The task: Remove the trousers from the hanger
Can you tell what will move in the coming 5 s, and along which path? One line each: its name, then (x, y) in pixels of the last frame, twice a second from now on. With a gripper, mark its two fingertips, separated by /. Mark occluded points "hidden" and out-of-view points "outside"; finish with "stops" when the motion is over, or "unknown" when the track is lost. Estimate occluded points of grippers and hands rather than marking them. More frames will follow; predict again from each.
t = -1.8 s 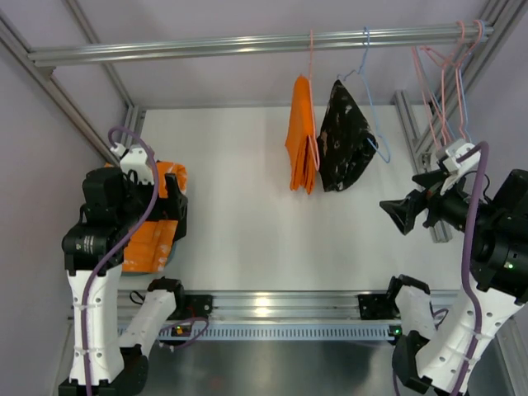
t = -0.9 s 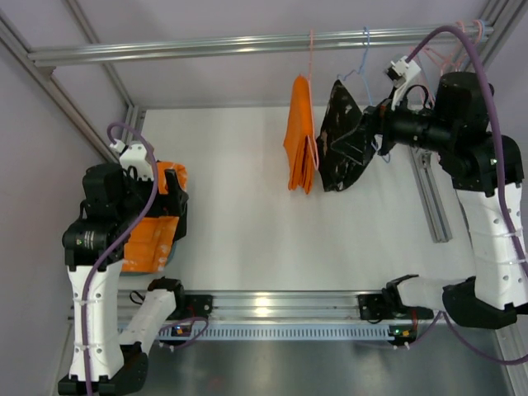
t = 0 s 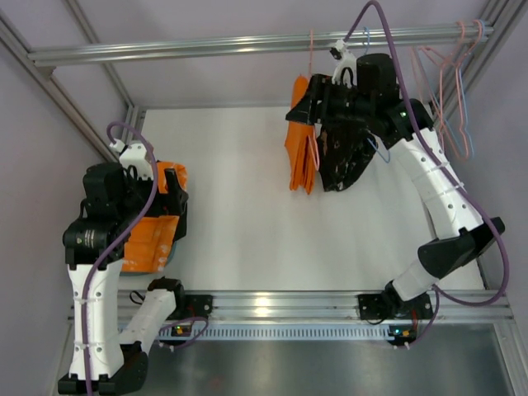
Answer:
plain orange trousers: (301, 134) (293, 137) (286, 137) (285, 131) (294, 131) (307, 137) (321, 144) (316, 142) (315, 140) (310, 137) (303, 132)
pink wire hanger: (312, 109) (303, 108) (296, 105) (298, 100) (309, 106) (319, 112) (328, 118) (328, 115) (329, 112) (328, 116) (328, 133)
robot's left gripper: (154, 193)/(187, 195) (155, 193)/(187, 196) (154, 194)/(187, 196) (158, 187)/(191, 195) (181, 156)/(207, 171) (243, 138)/(265, 162) (296, 152)/(316, 181) (296, 137)/(320, 158) (294, 128)/(321, 149) (307, 141)/(308, 141) (300, 110)/(302, 112)
robot's right gripper: (286, 116)/(302, 118) (291, 120)/(291, 120) (286, 115)/(286, 115) (286, 103)/(286, 103) (300, 117)/(300, 117) (308, 124)/(308, 124) (312, 117)/(312, 117) (312, 113)/(312, 113) (313, 110)/(313, 110) (314, 114)/(314, 114) (313, 147)/(313, 147)

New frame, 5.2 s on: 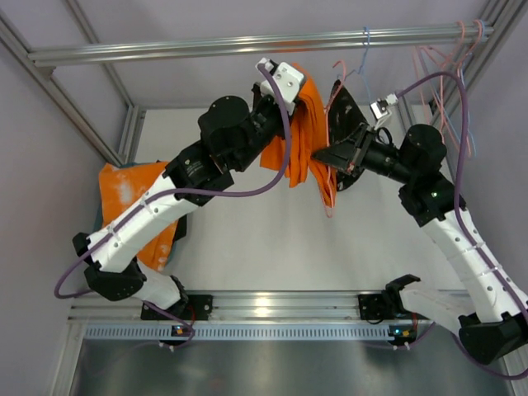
plain orange trousers: (299, 130) (285, 109) (178, 119) (53, 202) (66, 260) (99, 241) (127, 226) (134, 215) stops
pink wire hanger: (328, 140) (324, 157) (319, 169) (322, 170) (323, 171) (327, 175) (337, 179) (316, 194) (264, 197) (246, 209) (242, 214)
robot's left gripper: (297, 91)/(299, 92) (276, 55)/(278, 57) (126, 59)/(129, 59) outside (16, 261)/(19, 259) (87, 182)/(89, 181) (123, 173)/(155, 171) (176, 160)/(203, 189) (194, 165)/(211, 195) (204, 176)/(216, 201) (223, 188)/(229, 201)
robot's right gripper: (313, 154)/(313, 154) (310, 172)/(310, 172) (311, 186)/(311, 186) (316, 185)/(316, 185) (317, 189)/(317, 189) (323, 195)/(323, 195) (341, 208)/(341, 208) (326, 223)/(326, 223) (284, 224)/(284, 224) (262, 233)/(262, 233) (257, 236)/(258, 234)

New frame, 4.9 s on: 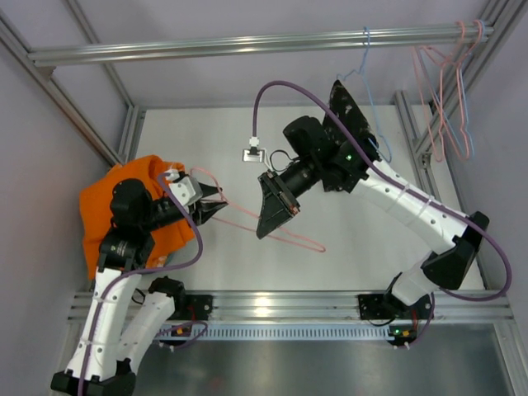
pink wire hanger: (243, 215) (241, 213) (239, 204) (238, 202) (239, 199) (293, 172) (378, 133) (447, 131) (428, 117) (428, 94) (430, 97)
robot's left gripper: (223, 189)/(229, 202) (215, 188)/(222, 200) (213, 187)/(220, 198) (212, 186)/(219, 197) (210, 184)/(221, 199) (190, 160)/(215, 192) (180, 159)/(210, 176) (180, 170)/(209, 180) (173, 170)/(204, 181) (167, 174)/(199, 186) (169, 179)/(200, 190)
robot's right gripper: (257, 238)/(258, 237) (280, 208)/(291, 187) (295, 229)/(300, 198) (281, 230)/(284, 218) (284, 223)/(284, 223) (304, 215)/(304, 215) (387, 192)/(387, 192) (439, 216)/(439, 216) (423, 168)/(423, 168) (424, 132)/(424, 132) (435, 138)/(435, 138)

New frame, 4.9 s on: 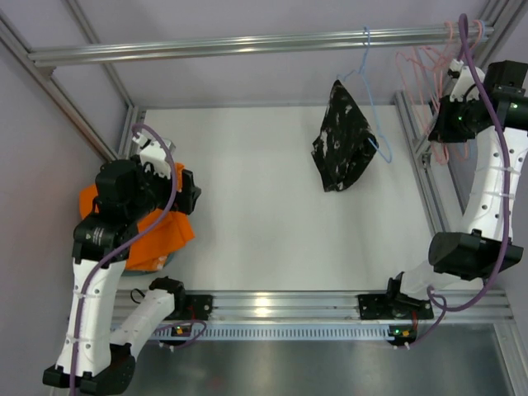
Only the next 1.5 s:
robot's left gripper: (169, 179)/(200, 190) (169, 183)/(200, 191) (151, 189)/(185, 193) (139, 203)/(175, 206)
robot's right gripper: (431, 139)/(431, 139) (424, 144)/(454, 145) (405, 168)/(443, 149) (367, 206)/(387, 190)

